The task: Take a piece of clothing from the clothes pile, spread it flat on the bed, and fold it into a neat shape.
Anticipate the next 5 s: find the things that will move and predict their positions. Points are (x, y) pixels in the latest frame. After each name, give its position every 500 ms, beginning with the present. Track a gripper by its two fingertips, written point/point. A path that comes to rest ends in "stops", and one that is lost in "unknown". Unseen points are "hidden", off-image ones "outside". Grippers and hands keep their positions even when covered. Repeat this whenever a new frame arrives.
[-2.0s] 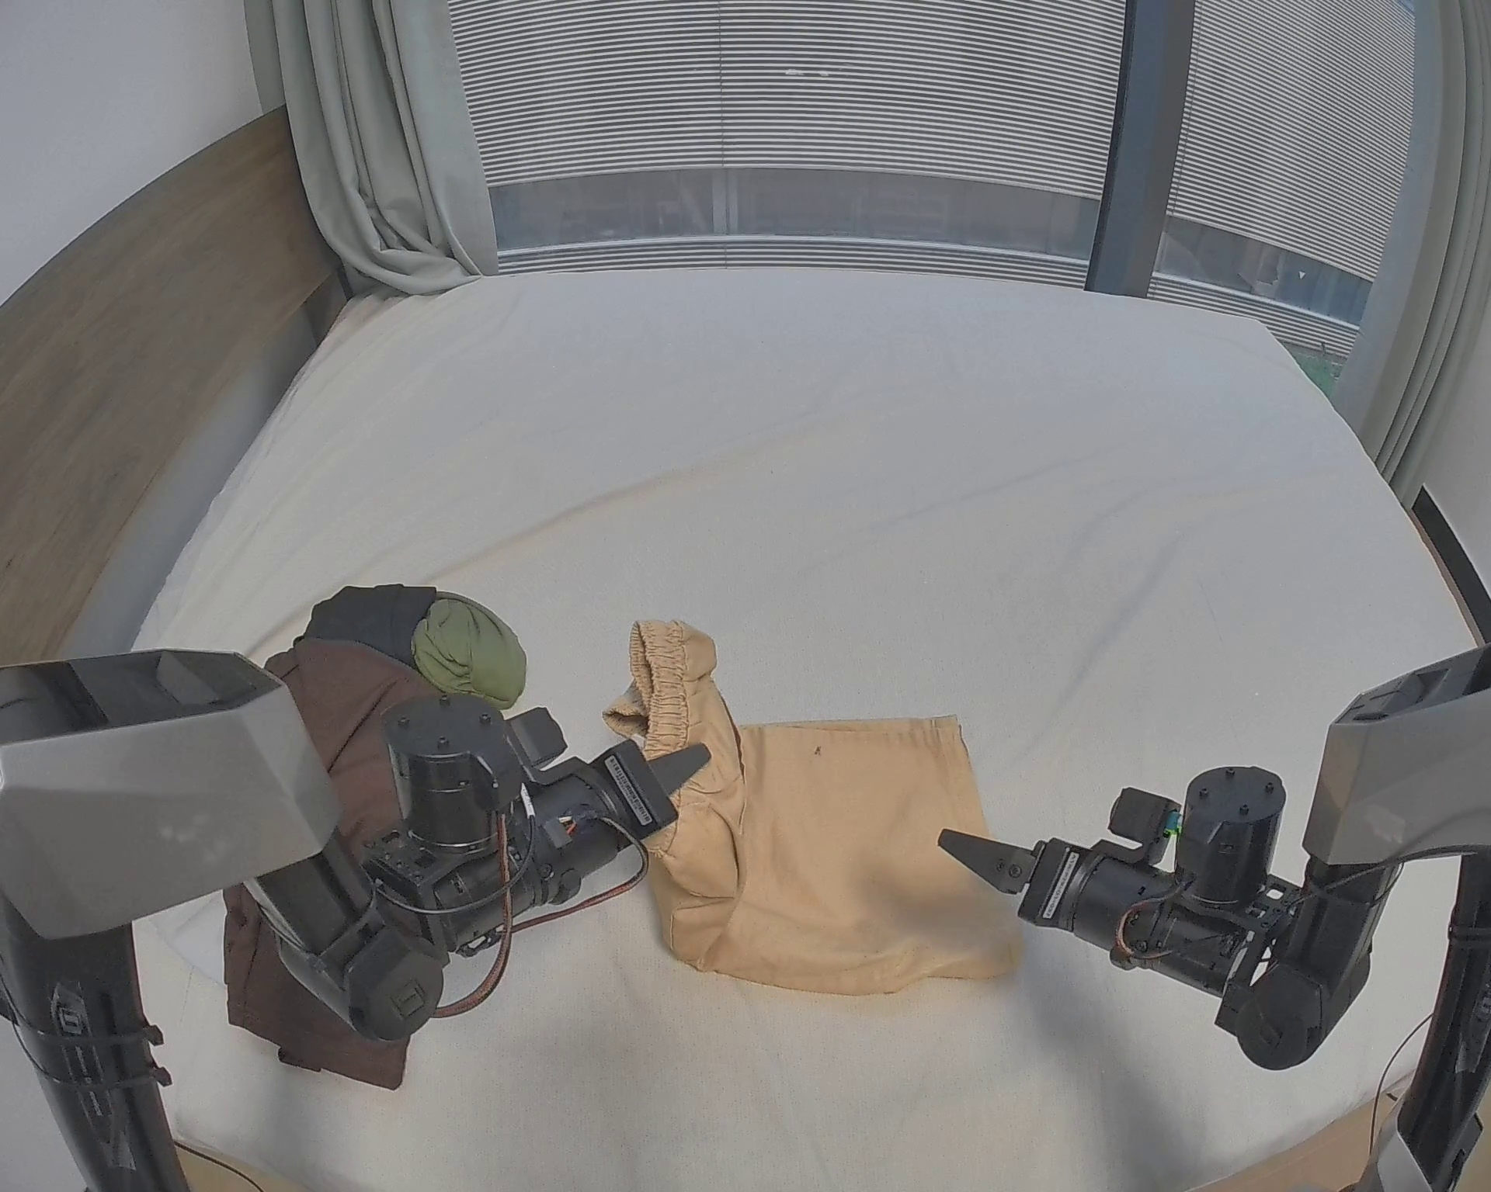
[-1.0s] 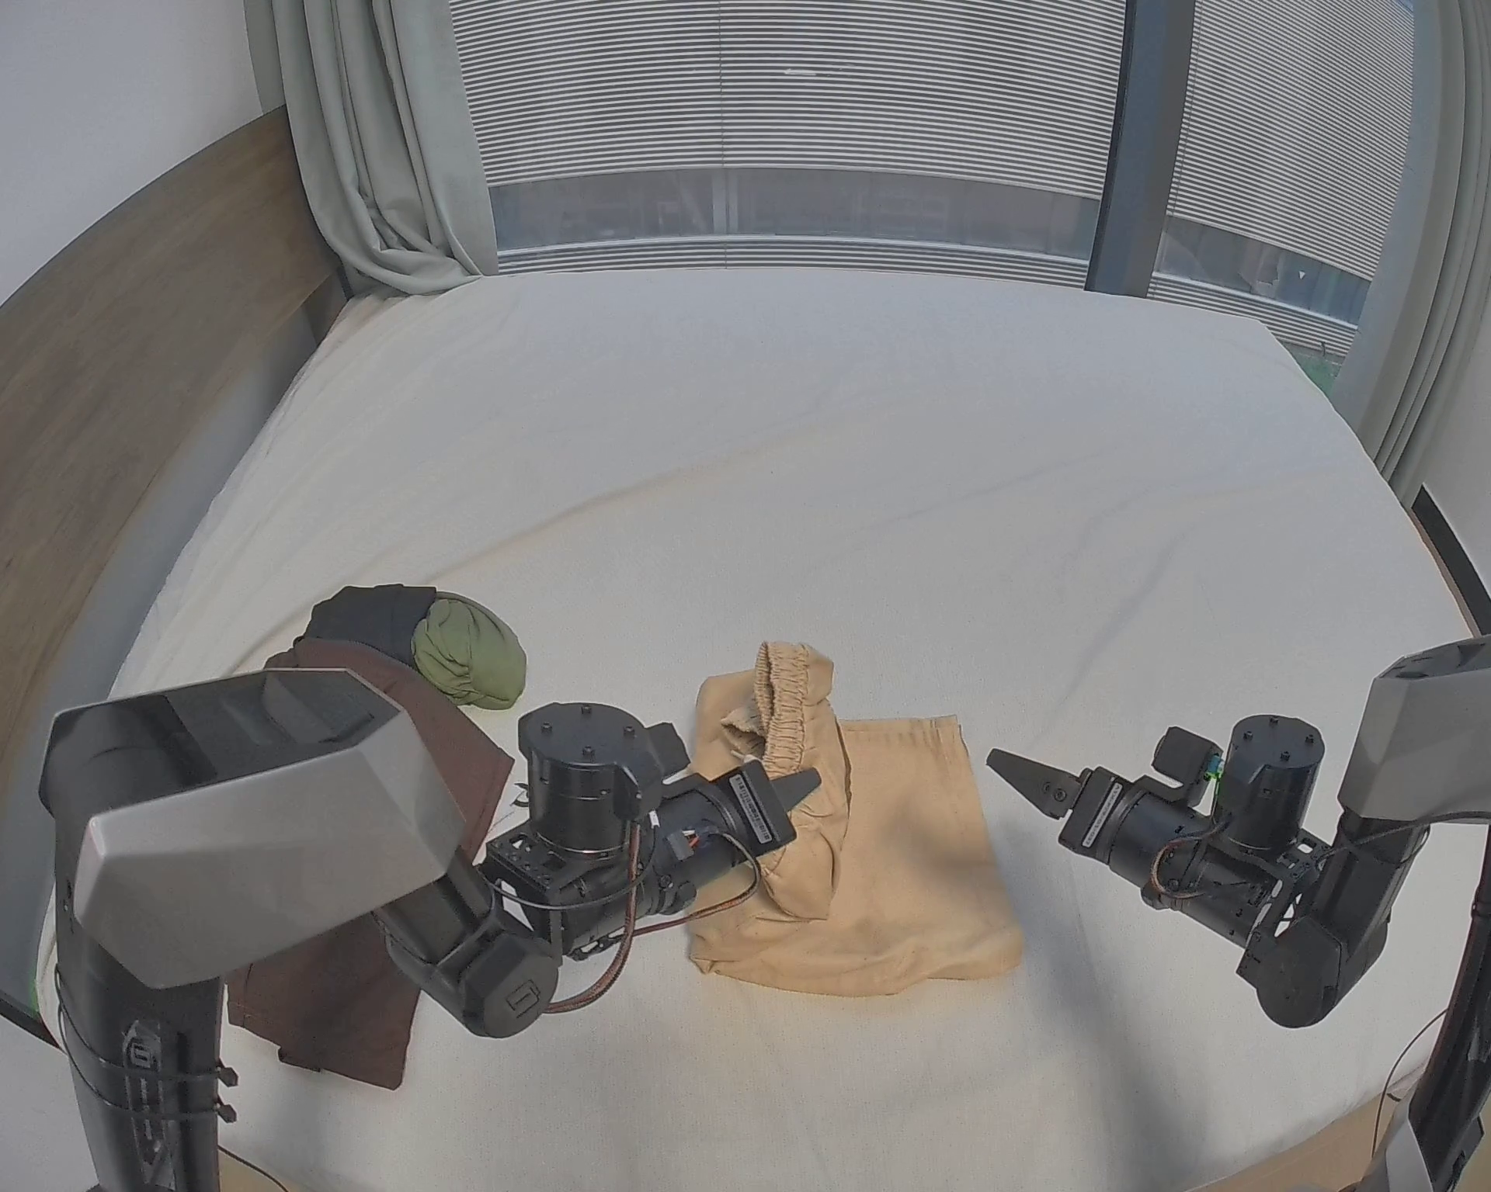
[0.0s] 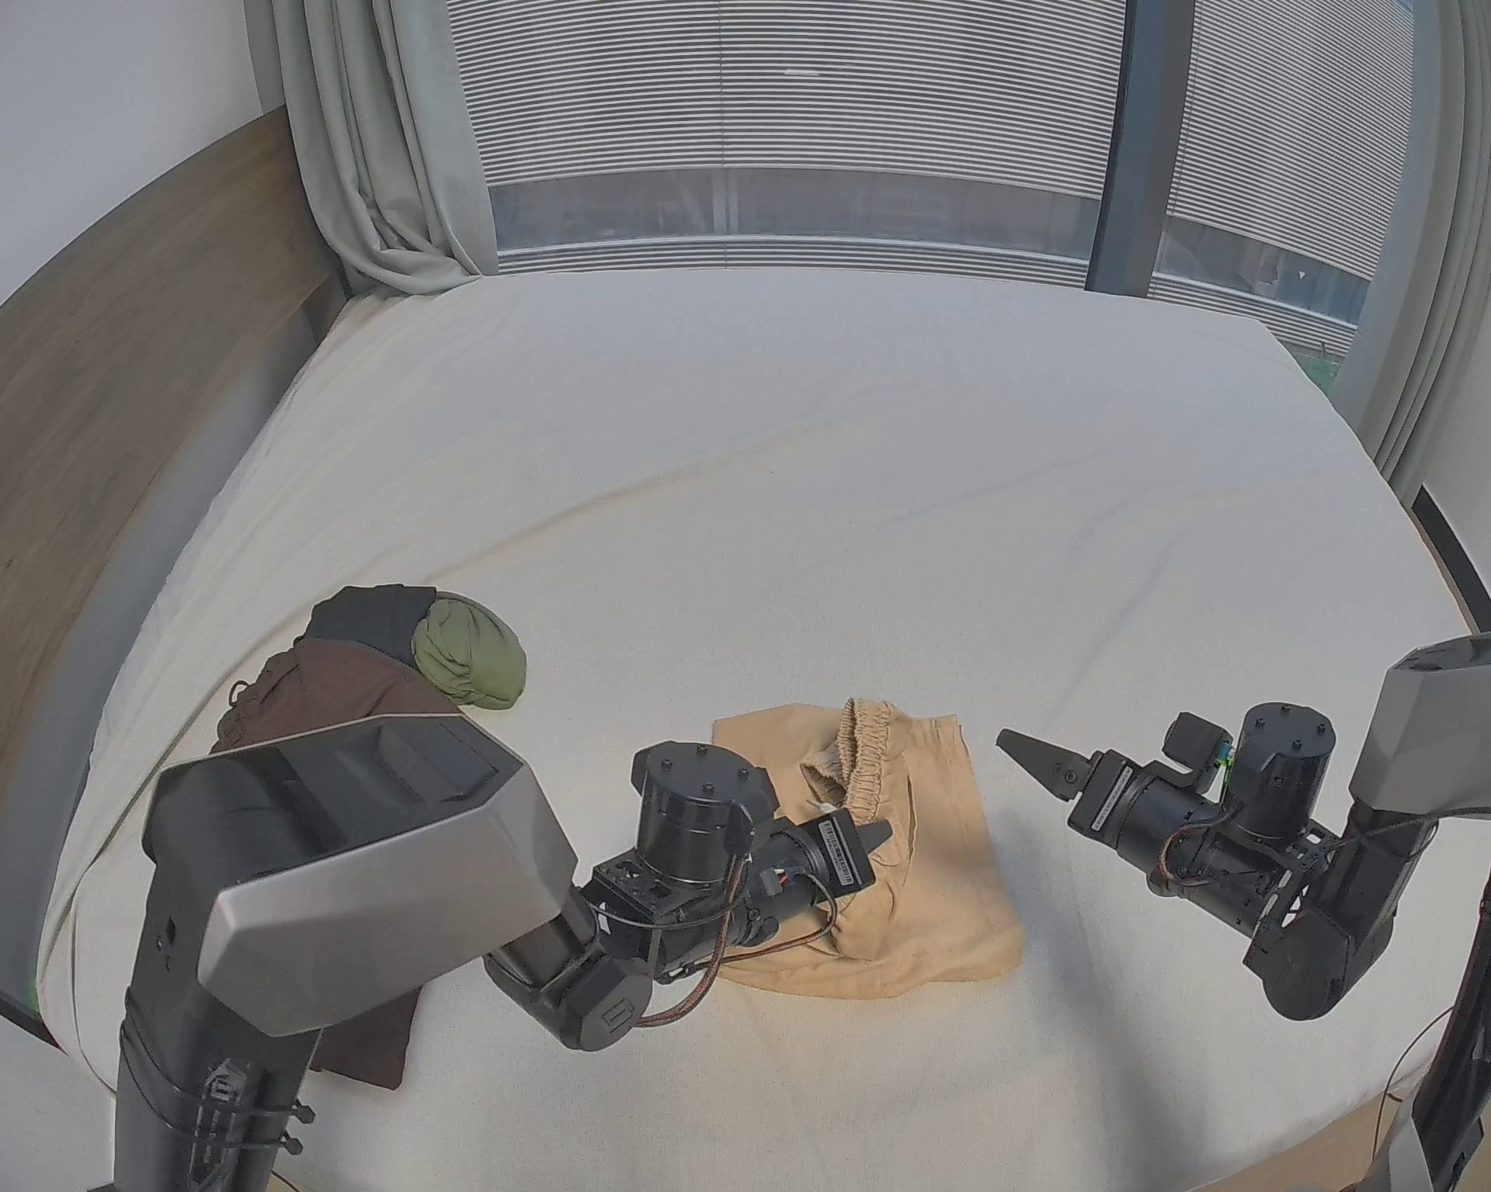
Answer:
robot's left gripper: (872, 829)/(885, 824) (818, 824)/(911, 791) (756, 813)/(846, 775) (638, 798)/(719, 755) (559, 785)/(629, 746) (509, 788)/(595, 799) (482, 818)/(575, 870) (486, 838)/(578, 894) (489, 845)/(582, 903) stops
robot's right gripper: (1008, 731)/(1072, 766) (1006, 733)/(1071, 768) (998, 745)/(1064, 778) (975, 769)/(1044, 798) (962, 786)/(1033, 812) (966, 800)/(1038, 824) (970, 854)/(1045, 873) (964, 911)/(1042, 925) (956, 923)/(1033, 939) (936, 911)/(1008, 939) (910, 894)/(975, 934)

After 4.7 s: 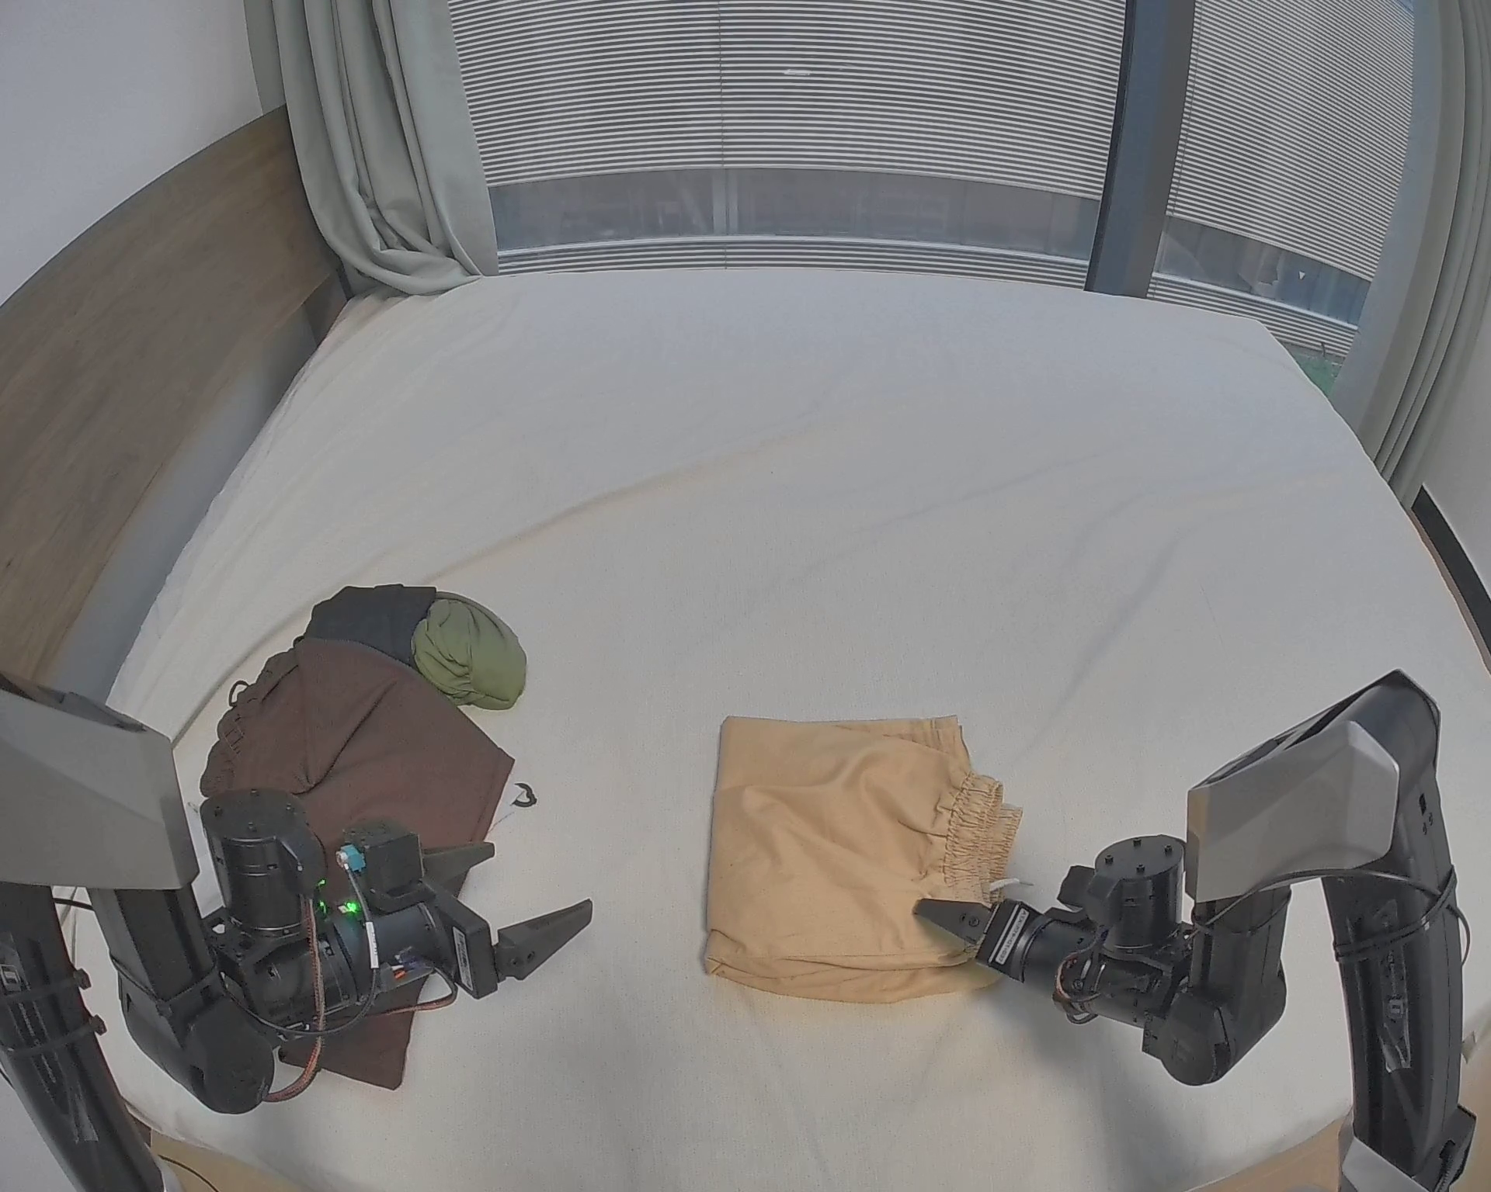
tan shorts: (857, 859) (858, 858) (859, 857) (857, 857) (850, 857) (843, 857) (839, 841) (839, 801) (839, 761) (833, 726) (823, 694)
robot's right gripper: (923, 900)/(989, 937) (909, 894)/(974, 933) (938, 912)/(949, 918) (938, 913)/(949, 919) (938, 912)/(948, 918) (933, 903)/(943, 909) (906, 866)/(916, 873) (910, 780)/(919, 787) (906, 702)/(914, 710) (895, 598)/(903, 609) (880, 536)/(889, 548)

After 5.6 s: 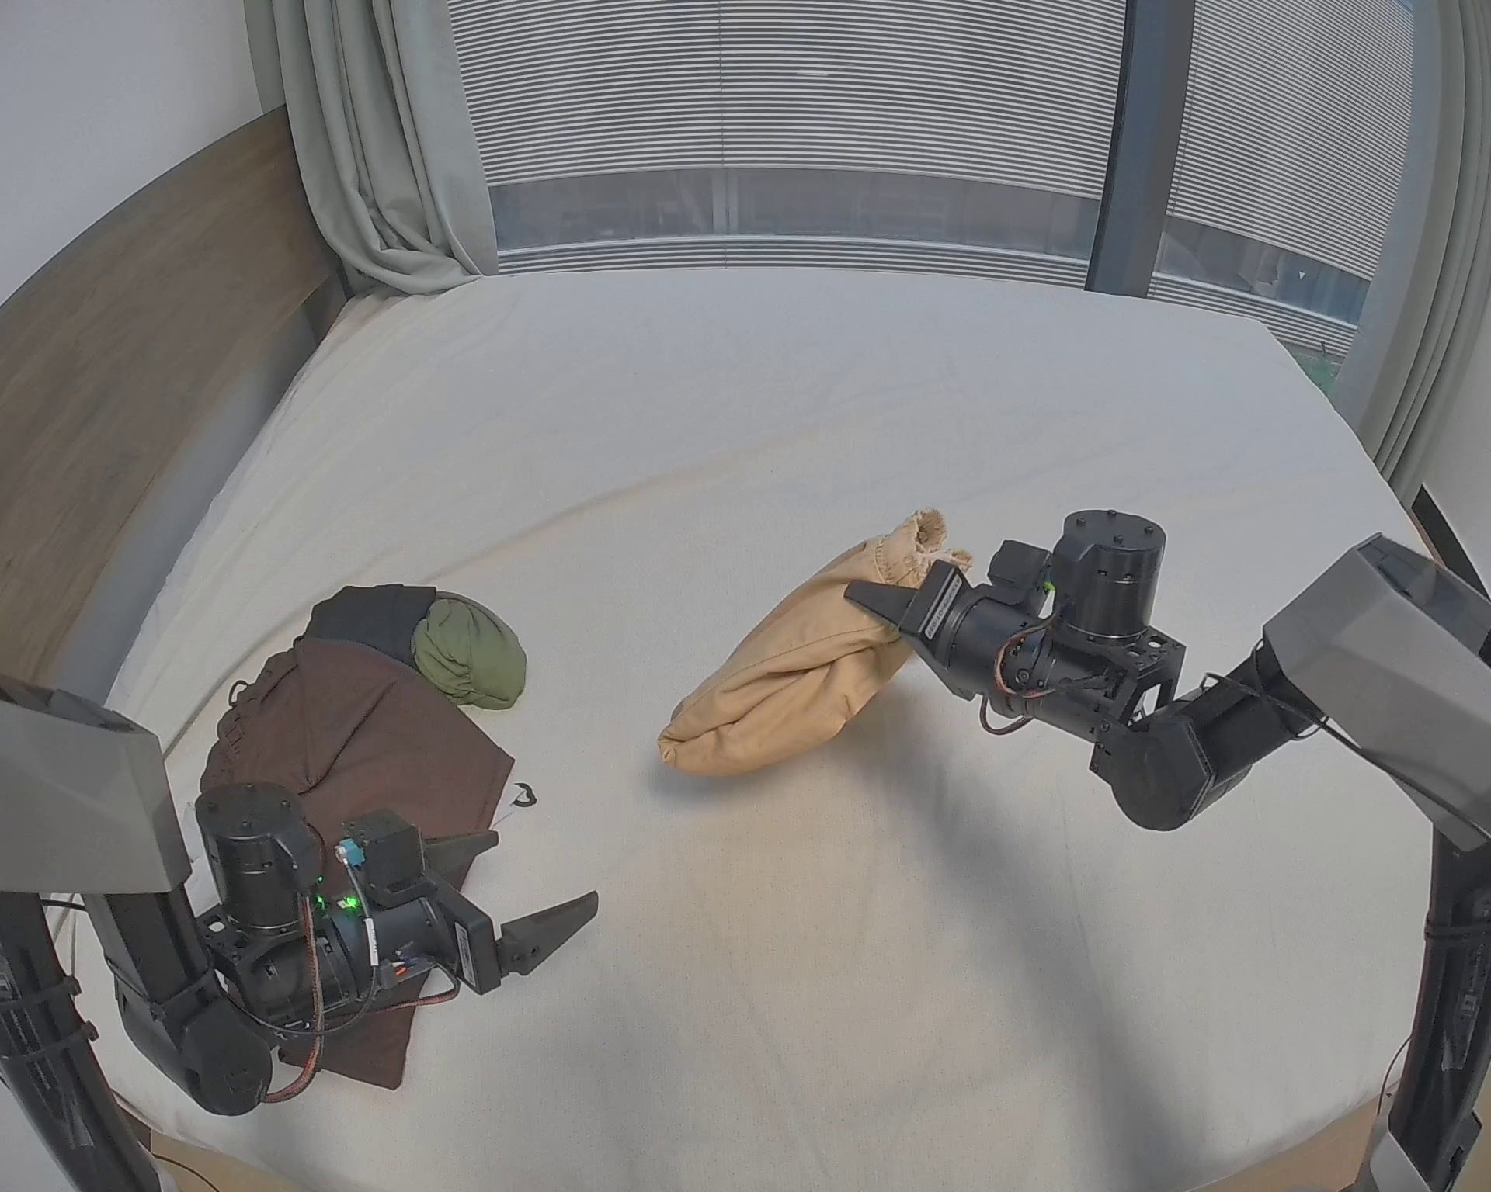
tan shorts: (811, 657) (811, 629) (804, 538) (812, 622) (820, 678) (824, 688) (826, 691) (829, 693) stops
robot's right gripper: (855, 587)/(865, 597) (857, 542)/(867, 553) (851, 471)/(860, 482) (860, 597)/(869, 606) (882, 692)/(891, 701) (876, 712)/(898, 732) (896, 694)/(955, 743) (936, 617)/(997, 671) (864, 625)/(927, 674) (861, 684)/(924, 727) (927, 568)/(990, 627)

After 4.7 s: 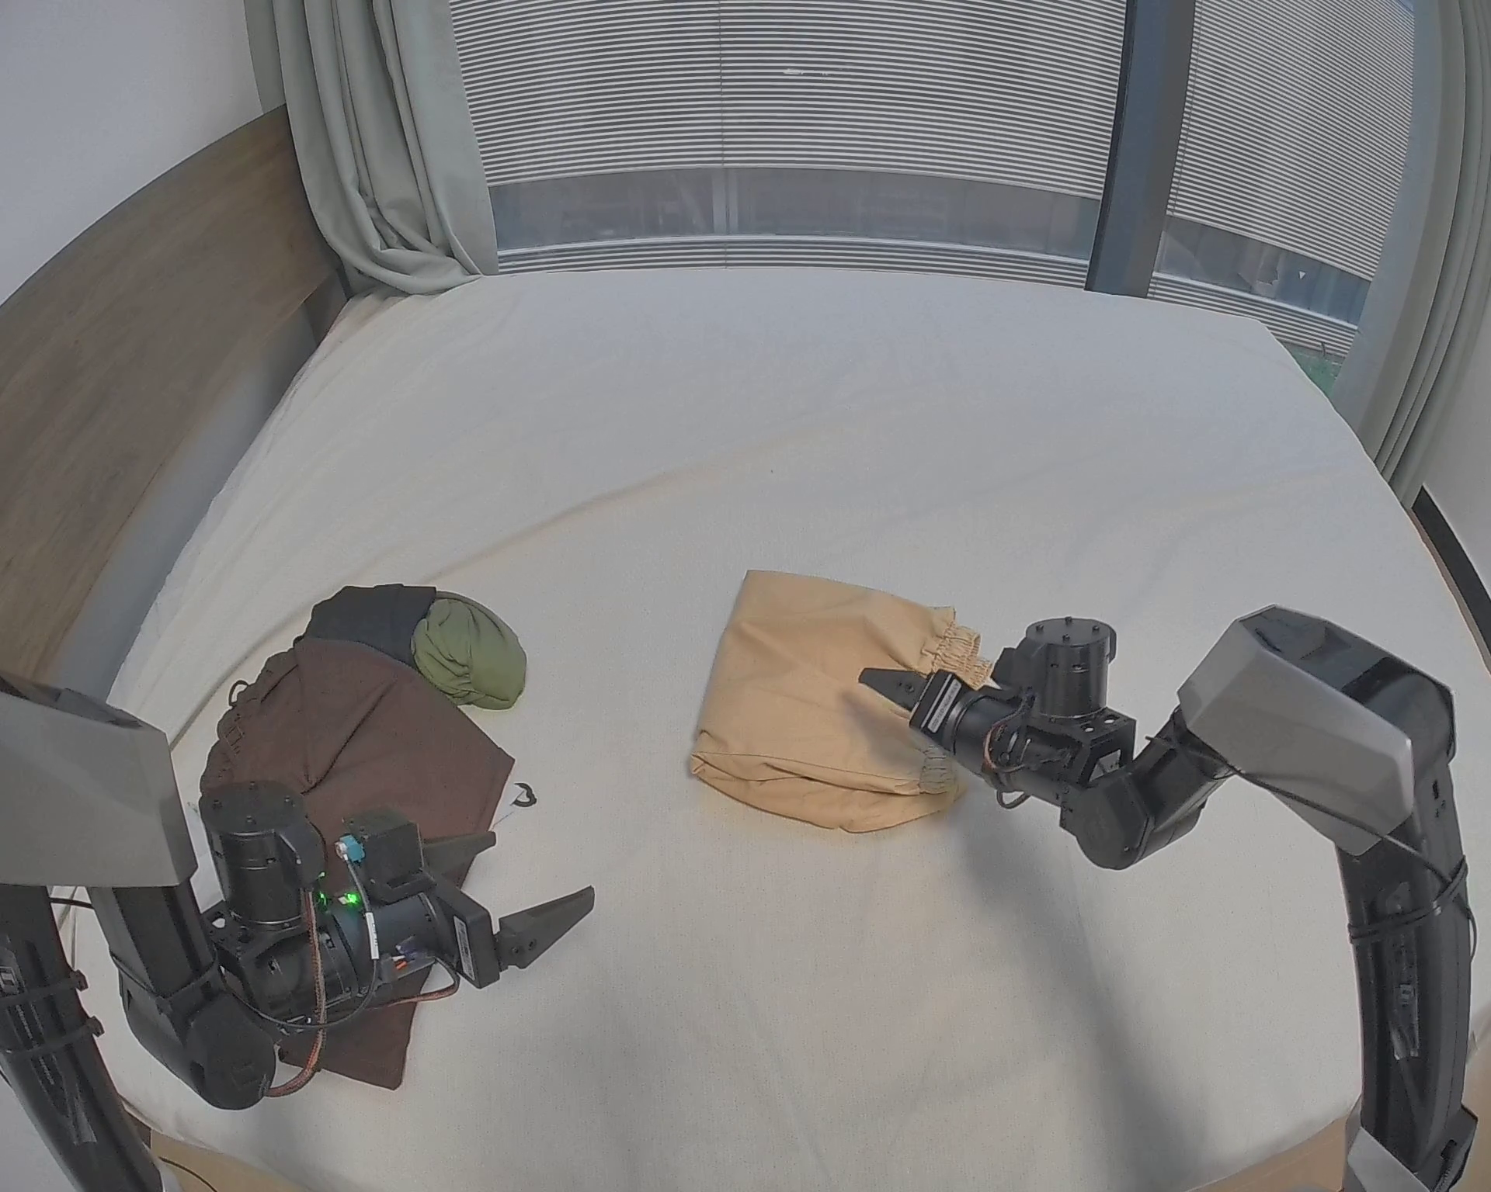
robot's left gripper: (494, 834)/(588, 891) (532, 811)/(628, 867) (534, 841)/(637, 934) (423, 765)/(543, 841) (277, 755)/(378, 814) (134, 872)/(215, 928) (81, 950)/(162, 1020) (81, 983)/(175, 1052) (58, 982)/(150, 1036) (48, 988)/(146, 1035) (70, 998)/(175, 1061)
robot's right gripper: (873, 665)/(936, 712) (1001, 549)/(1071, 597) (1247, 551)/(1311, 578) (1411, 665)/(1448, 666) (1471, 906)/outside (1479, 923)/outside (1440, 958)/outside (1427, 973)/outside (1427, 972)/outside (1422, 977)/outside (1413, 987)/(1488, 938)

